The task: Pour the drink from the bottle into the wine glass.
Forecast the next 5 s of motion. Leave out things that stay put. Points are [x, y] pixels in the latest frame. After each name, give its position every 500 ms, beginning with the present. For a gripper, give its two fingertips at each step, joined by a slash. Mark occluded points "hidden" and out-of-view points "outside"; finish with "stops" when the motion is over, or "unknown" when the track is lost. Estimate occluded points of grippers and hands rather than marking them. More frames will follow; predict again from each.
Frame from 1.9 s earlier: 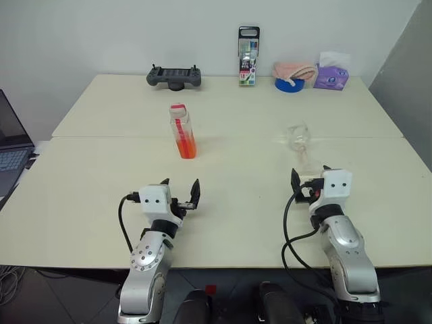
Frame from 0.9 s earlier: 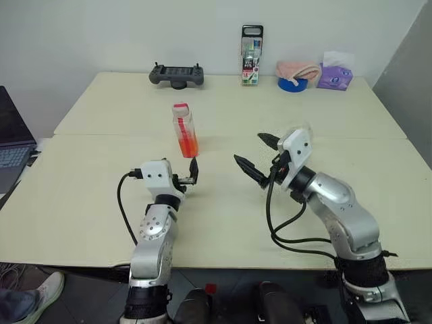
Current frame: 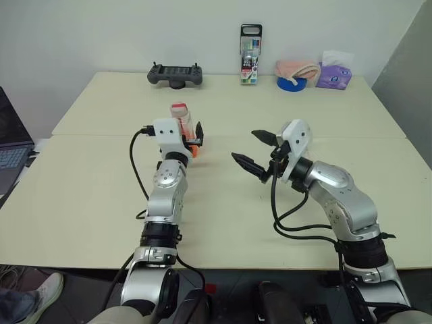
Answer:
clear bottle of orange drink: [186, 132] [186, 132] [187, 132] [198, 130] [227, 167] [232, 168] [235, 170] [247, 184] [244, 181] [244, 178] [244, 176]
bottle cap with red stripe: [180, 109] [180, 109] [182, 108] [194, 106] [227, 141] [232, 143] [237, 145] [252, 159] [248, 156] [248, 153] [248, 150]
left gripper: [171, 122]/[199, 122] [171, 118]/[197, 118] [175, 116]/[195, 115] [190, 114]/[211, 117] [225, 148]/[243, 158] [228, 151]/[246, 163] [233, 152]/[250, 164] [250, 164]/[267, 178] [247, 162]/[263, 175] [245, 160]/[261, 172] [245, 158]/[261, 170]
right gripper: [232, 153]/[251, 132] [229, 158]/[249, 137] [227, 163]/[246, 141] [233, 136]/[254, 115] [223, 144]/[243, 120] [221, 153]/[241, 133] [227, 152]/[240, 137] [245, 172]/[249, 149] [237, 176]/[240, 145] [226, 163]/[243, 138] [231, 151]/[244, 139]

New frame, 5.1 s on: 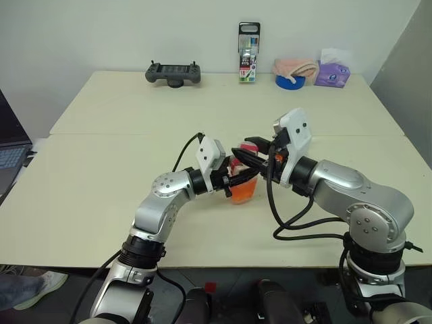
clear bottle of orange drink: [244, 176] [252, 178] [249, 178] [249, 176] [249, 174] [250, 176] [254, 182] [249, 177] [248, 171] [251, 167] [252, 167]
bottle cap with red stripe: [248, 150] [257, 153] [252, 153] [252, 151] [252, 149] [254, 151] [259, 160] [253, 154] [252, 148] [254, 142] [255, 143]
left gripper: [244, 157]/[261, 169] [255, 160]/[272, 175] [251, 160]/[266, 175] [250, 158]/[265, 172] [248, 156]/[265, 169] [250, 158]/[266, 172] [257, 164]/[273, 179] [250, 159]/[266, 173] [248, 155]/[264, 167] [248, 150]/[265, 163] [249, 150]/[267, 163]
right gripper: [232, 149]/[244, 139] [244, 161]/[244, 144] [243, 176]/[238, 140] [243, 164]/[252, 136] [234, 156]/[250, 136] [238, 155]/[247, 142] [247, 173]/[245, 153] [238, 180]/[232, 146] [245, 165]/[249, 132] [236, 149]/[258, 126] [235, 144]/[260, 124]

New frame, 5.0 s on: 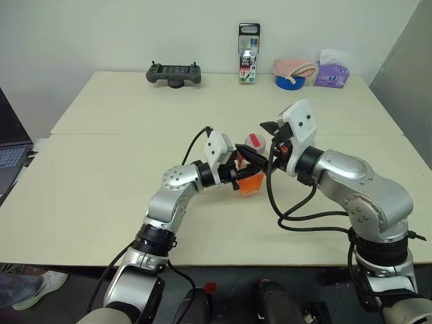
clear bottle of orange drink: [252, 167] [252, 169] [246, 167] [246, 167] [246, 167] [246, 167] [245, 161] [227, 153] [196, 143] [165, 132] [160, 137]
bottle cap with red stripe: [255, 143] [257, 145] [250, 144] [250, 144] [252, 144] [257, 141] [335, 176] hidden hidden hidden hidden
left gripper: [249, 150]/[267, 163] [250, 152]/[268, 165] [244, 151]/[262, 163] [244, 151]/[262, 163] [244, 151]/[262, 163] [245, 151]/[263, 163] [244, 144]/[263, 155] [223, 136]/[243, 145] [188, 125]/[209, 130] [153, 114]/[175, 116] [147, 125]/[171, 127]
right gripper: [235, 144]/[260, 124] [242, 150]/[265, 128] [244, 163]/[267, 138] [239, 150]/[262, 131] [239, 146]/[255, 134] [247, 148]/[258, 129] [326, 179]/[340, 169] [309, 179]/[327, 167] [259, 167]/[277, 150] [208, 155]/[228, 132] [209, 158]/[227, 134]

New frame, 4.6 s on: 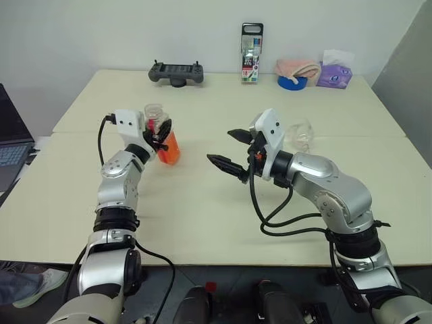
clear bottle of orange drink: [163, 134] [160, 137] [157, 140] [157, 140] [157, 140] [155, 141] [152, 142] stops
bottle cap with red stripe: hidden hidden hidden hidden [348, 181] [346, 180] [344, 179] [344, 179] [341, 178] [339, 177] [342, 179]
clear wine glass: [302, 147] [300, 147] [297, 147] [297, 146] [297, 146] [296, 146] [294, 145] [294, 145] [289, 139] [252, 115] [206, 96]
left gripper: [149, 117]/[171, 119] [146, 127]/[171, 129] [143, 138]/[172, 138] [137, 152]/[167, 153] [141, 170]/[170, 176] [180, 178]/[205, 192] [225, 178]/[246, 198] [227, 176]/[248, 195] [218, 174]/[240, 193] [196, 176]/[221, 191] [171, 184]/[199, 195]
right gripper: [207, 155]/[227, 132] [209, 159]/[227, 135] [211, 163]/[228, 138] [223, 158]/[238, 135] [243, 154]/[257, 134] [271, 146]/[282, 131] [294, 140]/[300, 132] [286, 148]/[291, 139] [282, 141]/[286, 136] [251, 127]/[255, 123] [209, 121]/[215, 117]

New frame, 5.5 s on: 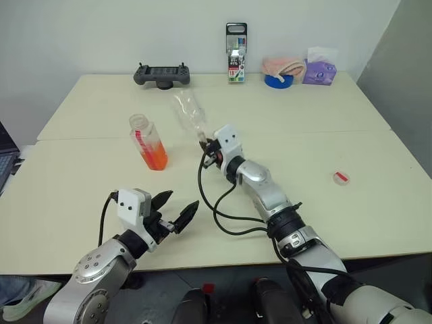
clear bottle of orange drink: [150, 142] [150, 142] [153, 144] [153, 145] [150, 145] [151, 143] [151, 143] [151, 143] [155, 133] [173, 113] [195, 105]
bottle cap with red stripe: [342, 179] [342, 179] [342, 181] [339, 182] [340, 182] [344, 182] [344, 182] [344, 182] [347, 183] [350, 185] hidden
clear wine glass: [194, 122] [201, 136] [225, 153] [223, 154] [222, 154] [225, 153] stops
left gripper: [173, 191]/[199, 200] [173, 192]/[199, 202] [173, 192]/[198, 202] [171, 191]/[196, 201] [156, 187]/[183, 194] [125, 164]/[157, 167] [130, 137]/[161, 140] [139, 128]/[166, 129] [146, 117]/[170, 119] [169, 97]/[190, 106] [201, 89]/[213, 109]
right gripper: [200, 143]/[207, 139] [206, 156]/[213, 152] [220, 167]/[228, 163] [218, 178]/[229, 169] [231, 190]/[245, 170] [279, 163]/[287, 130] [278, 142]/[284, 104] [275, 147]/[280, 108] [278, 148]/[288, 113] [278, 154]/[296, 126] [268, 169]/[289, 143]

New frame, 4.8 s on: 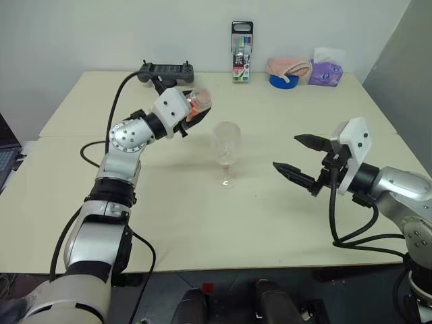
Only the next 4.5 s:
clear bottle of orange drink: [192, 106] [198, 104] [194, 97] [195, 98] [195, 95] [194, 95] [194, 97] [196, 93] [199, 89] [197, 98]
left gripper: [194, 90]/[211, 107] [213, 87]/[215, 111] [213, 86]/[209, 113] [216, 91]/[209, 118] [216, 88]/[208, 116] [214, 88]/[207, 116] [214, 91]/[207, 118] [217, 86]/[209, 113] [220, 81]/[212, 109] [211, 82]/[215, 106]
right gripper: [273, 163]/[294, 137] [262, 178]/[281, 151] [259, 181]/[277, 155] [258, 182]/[276, 155] [256, 181]/[274, 154] [255, 181]/[273, 154] [253, 179]/[271, 152] [251, 178]/[270, 150] [251, 176]/[269, 148] [251, 160]/[270, 133]

